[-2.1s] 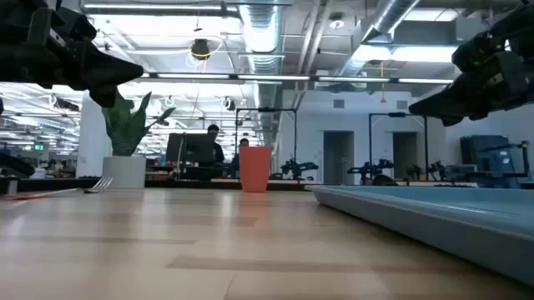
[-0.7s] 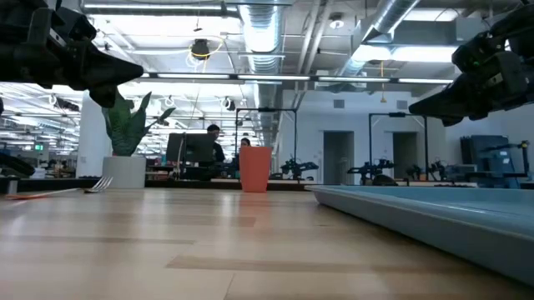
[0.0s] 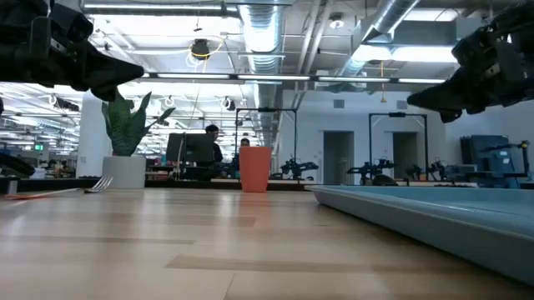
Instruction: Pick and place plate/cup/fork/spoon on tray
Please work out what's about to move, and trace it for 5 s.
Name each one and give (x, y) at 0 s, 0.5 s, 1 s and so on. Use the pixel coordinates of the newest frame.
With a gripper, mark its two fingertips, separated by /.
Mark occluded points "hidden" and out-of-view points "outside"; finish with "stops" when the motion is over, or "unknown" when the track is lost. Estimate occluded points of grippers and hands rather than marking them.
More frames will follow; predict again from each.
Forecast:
blue tray: (457, 218) (457, 218) (457, 218) (457, 218) (457, 218) (457, 218) (402, 223) (334, 228) (340, 194) (303, 168) (316, 172)
robot's right gripper: (407, 100)/(406, 101) (399, 56)/(398, 56) (378, 97)/(378, 97) (370, 141)/(368, 144) (356, 171)/(350, 176) (364, 195)/(358, 199) (360, 197)/(359, 197) (336, 172)/(336, 173) (335, 129)/(336, 130) (374, 109)/(376, 111) (431, 135)/(433, 137)

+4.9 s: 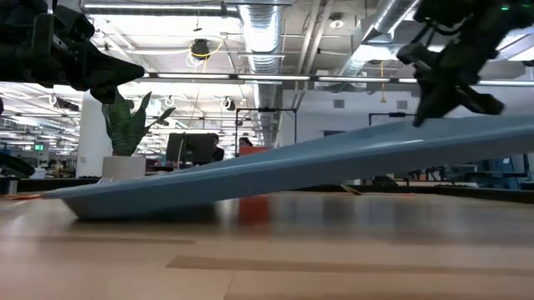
blue tray: (313, 168) (328, 184) (324, 198) (311, 204) (304, 205) (303, 205) (302, 204) (299, 204) (294, 204) (301, 204) (304, 204)
robot's right gripper: (417, 127)/(419, 128) (450, 160)/(453, 161) (439, 172)/(441, 173) (433, 188)/(435, 189) (437, 194)/(440, 194) (434, 193)/(438, 194) (427, 191)/(431, 192) (427, 198)/(433, 200) (422, 201)/(436, 204) (422, 196)/(444, 199) (421, 187)/(441, 189)

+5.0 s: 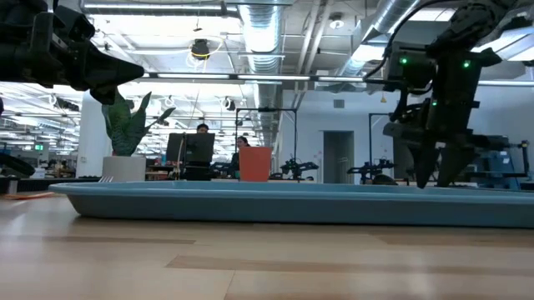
blue tray: (304, 204) (293, 204) (289, 204) stops
robot's left gripper: (142, 74)/(142, 74) (142, 74)/(142, 74) (142, 74)/(142, 74) (141, 73)/(141, 73) (143, 75)/(143, 75) (143, 75)/(143, 75) (148, 98)/(148, 98) (149, 105)/(149, 105) stops
robot's right gripper: (421, 187)/(441, 189) (419, 187)/(427, 188) (414, 180)/(430, 183) (393, 145)/(395, 147) (350, 130)/(350, 130) (355, 156)/(355, 157) (347, 155)/(348, 157) (359, 165)/(360, 165) (372, 187)/(370, 186) (373, 194)/(372, 193) (378, 196)/(378, 196)

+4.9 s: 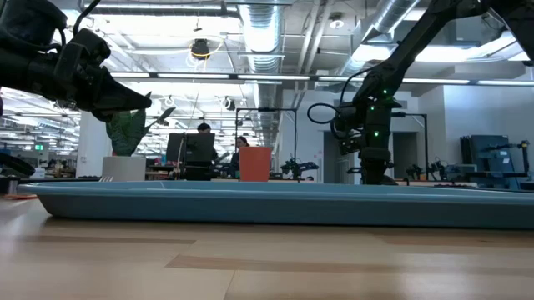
orange-handled spoon: hidden hidden (398, 162) (431, 148) (439, 178) (432, 184) (425, 191) (421, 194) stops
robot's right gripper: (376, 196)/(376, 196) (379, 194)/(379, 194) (388, 161)/(388, 161) (415, 151)/(415, 151) (425, 180)/(426, 180) (420, 199)/(420, 199) (420, 199)/(421, 199) (416, 199)/(422, 198) (418, 199)/(423, 199) (422, 199)/(430, 198) (422, 199)/(429, 198)

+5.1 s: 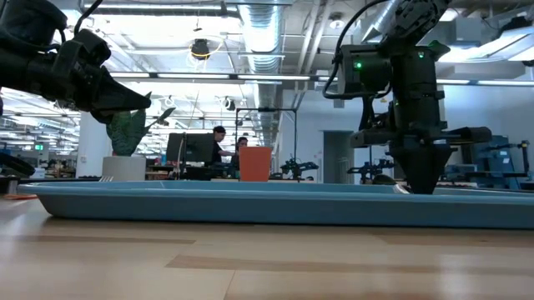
pink plate: hidden hidden hidden hidden hidden hidden hidden hidden (4, 181) (4, 178) (28, 68)
robot's left gripper: (149, 106)/(149, 106) (149, 106)/(149, 106) (149, 106)/(149, 106) (148, 106)/(148, 106) (147, 109)/(147, 109) (108, 115)/(108, 115) outside outside outside outside outside
robot's right gripper: (423, 199)/(430, 198) (428, 199)/(435, 198) (408, 182)/(414, 182) (285, 140)/(285, 140) (283, 120)/(283, 121) (284, 121)/(284, 121) stops

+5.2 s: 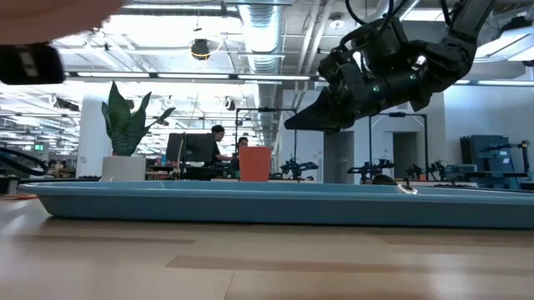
pink plate: (40, 13) (159, 40) (236, 130) (257, 169) (272, 174) (268, 177) (268, 179) stops
robot's left gripper: outside (167, 103)/(167, 103) (212, 149)/(212, 149) (223, 164)/(223, 164) (224, 170)/(224, 170) (217, 172)/(217, 172) (213, 175)/(213, 175) (211, 181)/(212, 181) (209, 180)/(214, 177) (208, 151)/(211, 149) (223, 137)/(223, 137)
robot's right gripper: (287, 123)/(287, 124) (318, 102)/(318, 102) (334, 89)/(334, 89) (333, 87)/(333, 87) (333, 87)/(333, 87) (333, 87)/(333, 87) (333, 87)/(333, 87) (333, 87)/(333, 88) (333, 88)/(333, 88) (333, 88)/(333, 88) (326, 88)/(326, 89)

